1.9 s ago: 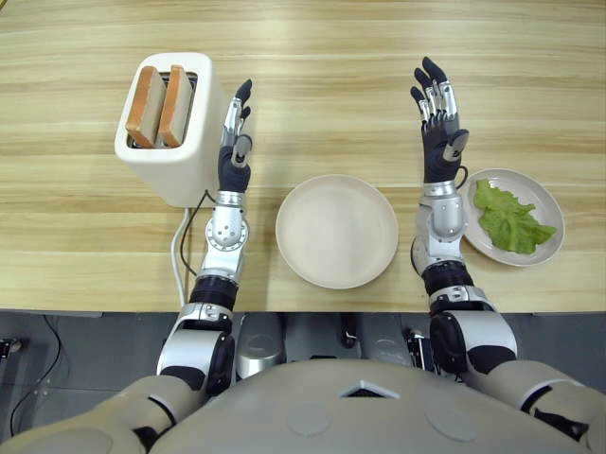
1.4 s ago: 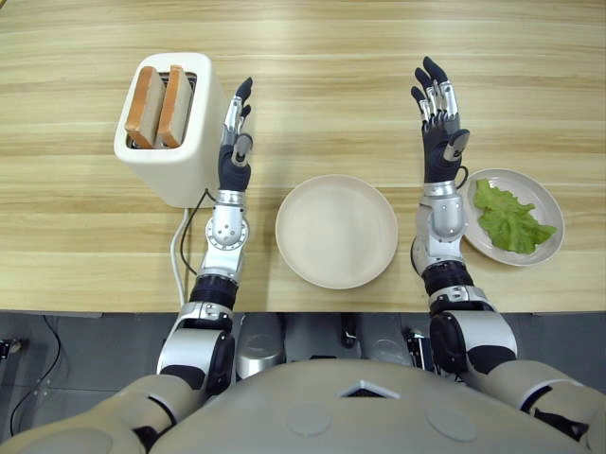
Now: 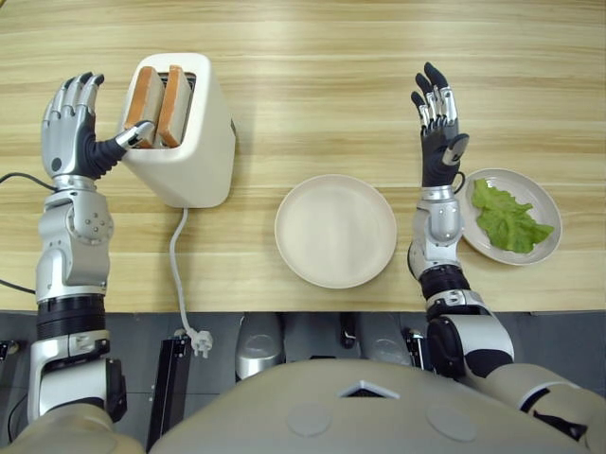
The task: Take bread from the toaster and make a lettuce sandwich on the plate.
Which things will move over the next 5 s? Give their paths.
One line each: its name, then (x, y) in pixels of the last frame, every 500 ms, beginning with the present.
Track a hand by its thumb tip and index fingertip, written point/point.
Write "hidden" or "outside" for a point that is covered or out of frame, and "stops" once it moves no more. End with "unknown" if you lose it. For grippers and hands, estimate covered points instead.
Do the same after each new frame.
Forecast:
slice of white bread: (151, 115) (147, 113) (141, 88) (134, 64) (175, 70) (288, 122) (340, 193) (348, 227) stops
left robot hand: (151, 125)/(101, 76) (141, 127)/(120, 104) (133, 91)/(112, 68) (126, 55)/(103, 33) (164, 55)/(146, 32) (272, 111)/(266, 83) (326, 178)/(324, 157) (336, 207)/(335, 186) (328, 198)/(327, 171) (311, 184)/(309, 151) (294, 170)/(291, 131)
right robot hand: (465, 136)/(427, 64) (466, 138)/(429, 63) (462, 139)/(426, 64) (459, 140)/(424, 66) (482, 136)/(454, 55) (546, 123)/(534, 27) (574, 121)/(570, 22) (570, 126)/(564, 33) (553, 150)/(556, 72) (533, 187)/(552, 128) (512, 223)/(548, 184)

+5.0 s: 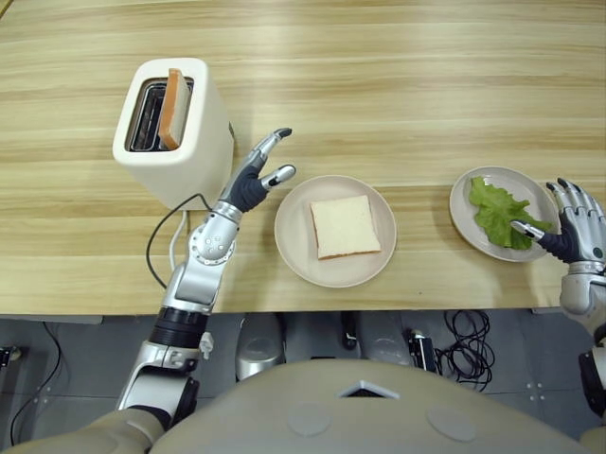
green lettuce leaf: (505, 216) (505, 216) (505, 215) (498, 222) (498, 222) (498, 222) (505, 221) (503, 214) (467, 188) (430, 162) (370, 180)
left robot hand: (294, 170)/(291, 131) (296, 174)/(292, 138) (295, 176)/(291, 141) (294, 177)/(289, 145) (293, 178)/(289, 146) (294, 175)/(288, 142) (293, 177)/(288, 145) (292, 178)/(287, 147) (291, 173)/(286, 142) (290, 168)/(284, 138) (287, 160)/(281, 130)
right robot hand: (512, 223)/(548, 184) (497, 229)/(528, 195) (500, 230)/(514, 206) (505, 220)/(508, 204) (491, 198)/(492, 182) (491, 218)/(525, 173) (509, 226)/(529, 199) (517, 227)/(526, 214) (483, 197)/(489, 180) (450, 166)/(451, 147) (388, 177)/(384, 159)

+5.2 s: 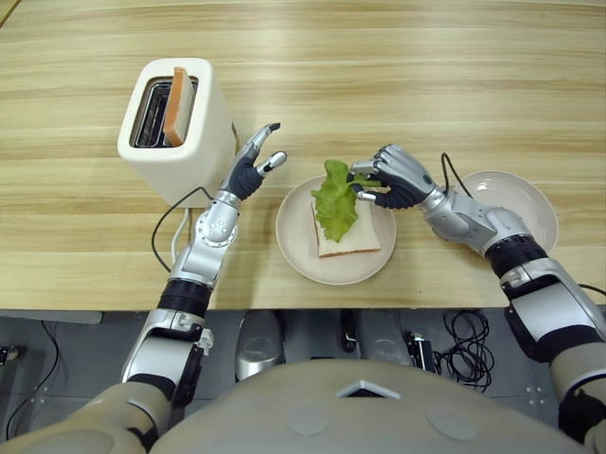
slice of white bread: (180, 114) (180, 114) (180, 114) (180, 114) (186, 113) (188, 113) (188, 113) (188, 113) (188, 113) (186, 108) (180, 82)
green lettuce leaf: (340, 199) (329, 220) (335, 222) (341, 223) (344, 230) stops
left robot hand: (285, 155)/(279, 126) (285, 155)/(279, 126) (285, 157)/(279, 129) (284, 160)/(278, 132) (285, 158)/(279, 130) (285, 157)/(279, 127) (257, 135)/(228, 74) (227, 124)/(184, 57) (207, 129)/(164, 82) (187, 120)/(165, 95) (176, 74)/(157, 59)
right robot hand: (356, 193)/(349, 176) (347, 218)/(339, 201) (351, 216)/(344, 200) (355, 214)/(349, 199) (365, 214)/(365, 199) (377, 195)/(372, 167) (408, 153)/(397, 96) (419, 145)/(411, 82) (415, 152)/(407, 93) (412, 156)/(405, 97) (410, 157)/(405, 98)

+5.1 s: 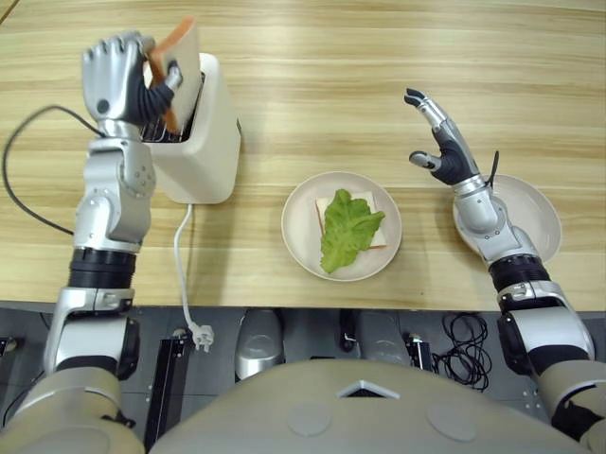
slice of white bread: (178, 76) (239, 53) (355, 169) (359, 197) (359, 204) (357, 209) (353, 214) (350, 219) (345, 222) stops
left robot hand: (174, 63)/(154, 49) (227, 30)/(205, 24) (332, 146)/(321, 132) (337, 172)/(322, 168) (338, 181)/(322, 178) (336, 184)/(323, 179) (333, 186)/(323, 180) (327, 180)/(318, 167) (310, 143)/(291, 98) (295, 197)/(289, 166) (280, 266)/(290, 255)
right robot hand: (410, 157)/(405, 98) (432, 160)/(426, 78) (437, 212)/(414, 106) (405, 254)/(369, 169) (391, 276)/(351, 204) (386, 282)/(346, 218) (383, 281)/(345, 225) (378, 279)/(342, 230) (363, 273)/(336, 227) (384, 266)/(366, 238) (409, 268)/(400, 259)

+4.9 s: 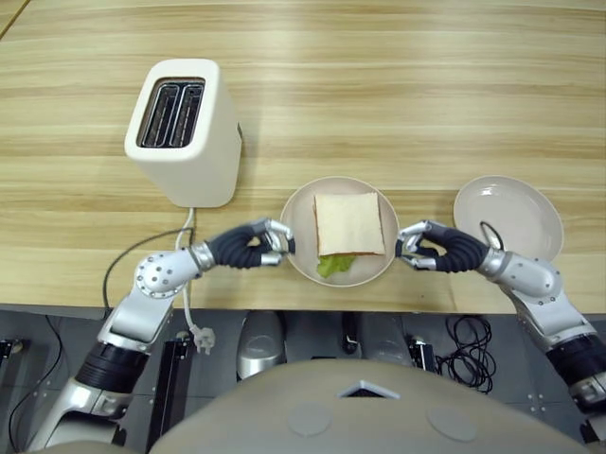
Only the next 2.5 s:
slice of white bread: (348, 226) (348, 226) (359, 197) (366, 169) (361, 151) (365, 149)
slice of white bread: (349, 224) (349, 224) (360, 195) (367, 167) (363, 148) (366, 147)
green lettuce leaf: (345, 235) (345, 235) (353, 205) (359, 176) (356, 156) (360, 154)
large round beige plate: (340, 231) (340, 231) (353, 197) (361, 166) (357, 148) (361, 146)
left robot hand: (283, 258)/(293, 247) (270, 297)/(282, 288) (294, 253)/(304, 241) (314, 215)/(321, 202) (313, 197)/(320, 178) (298, 167)/(313, 120)
right robot hand: (407, 260)/(398, 251) (417, 300)/(408, 293) (406, 261)/(399, 254) (394, 226)/(389, 218) (401, 198)/(388, 178) (461, 167)/(419, 95)

